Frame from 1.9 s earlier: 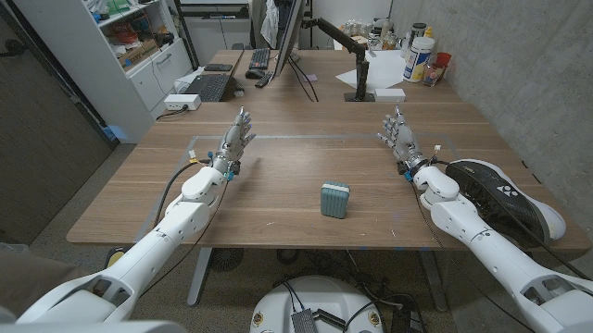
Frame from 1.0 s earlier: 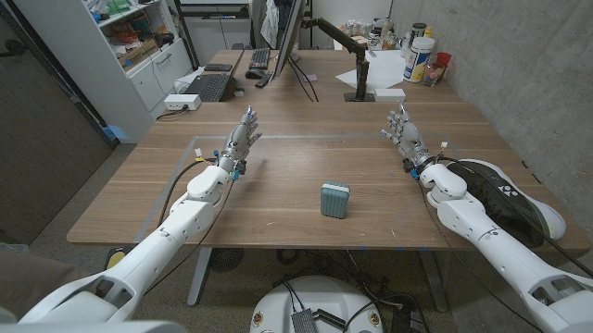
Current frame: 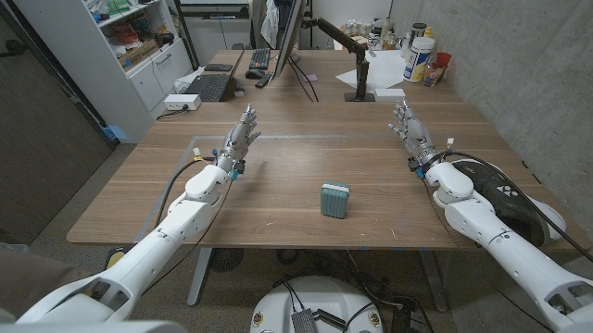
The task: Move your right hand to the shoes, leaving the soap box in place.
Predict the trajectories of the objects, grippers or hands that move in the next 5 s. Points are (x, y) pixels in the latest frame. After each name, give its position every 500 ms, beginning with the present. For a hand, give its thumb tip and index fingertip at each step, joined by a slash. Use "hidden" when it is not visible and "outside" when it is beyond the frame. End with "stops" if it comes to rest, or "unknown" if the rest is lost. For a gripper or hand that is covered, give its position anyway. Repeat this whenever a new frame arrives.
right robot hand: (404, 101)/(397, 105) (404, 98)/(398, 103) (405, 98)/(401, 102) (405, 98)/(403, 101) (405, 100)/(405, 100) (405, 101)/(408, 99) (403, 103)/(409, 98) (403, 104)/(410, 98) (404, 106)/(413, 98) (407, 108)/(416, 99) (408, 110)/(419, 100)

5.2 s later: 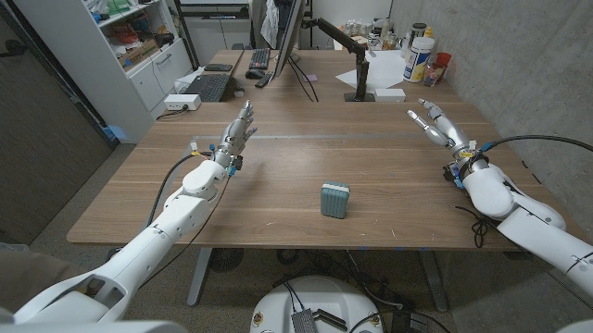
right robot hand: (408, 111)/(420, 100) (409, 113)/(422, 101) (411, 115)/(424, 102) (410, 118)/(424, 103) (412, 121)/(425, 106) (413, 126)/(427, 109) (415, 131)/(429, 111) (416, 137)/(430, 116) (416, 143)/(430, 121) (419, 148)/(433, 125) (427, 150)/(441, 127)

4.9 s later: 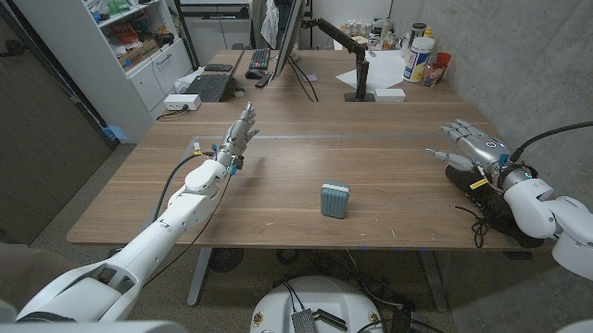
right robot hand: (425, 150)/(439, 127) (435, 153)/(450, 130) (442, 155)/(459, 134) (448, 156)/(464, 136) (451, 157)/(470, 138) (454, 160)/(473, 141) (457, 164)/(477, 144) (460, 165)/(481, 147) (462, 167)/(485, 150) (464, 167)/(492, 151) (465, 167)/(496, 154)
gloved human hand: outside outside outside outside outside (1, 120)/(5, 124) (2, 124)/(7, 127) (5, 128)/(13, 130) (7, 132)/(17, 133) (8, 135)/(19, 136) (7, 138)/(20, 139)

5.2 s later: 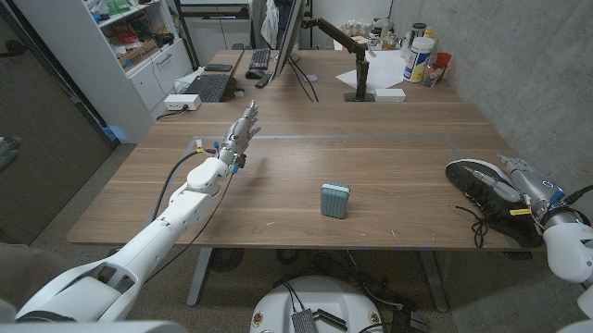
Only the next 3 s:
right robot hand: (464, 167)/(498, 156) (464, 168)/(498, 157) (464, 168)/(498, 158) (465, 168)/(500, 160) (467, 169)/(502, 162) (477, 178)/(504, 164) (478, 178)/(506, 164)
gloved human hand: (6, 139)/(20, 140) (7, 140)/(22, 141) (7, 141)/(23, 142) (10, 142)/(26, 143) (15, 144)/(31, 145) (18, 146)/(34, 147) (20, 147)/(36, 148)

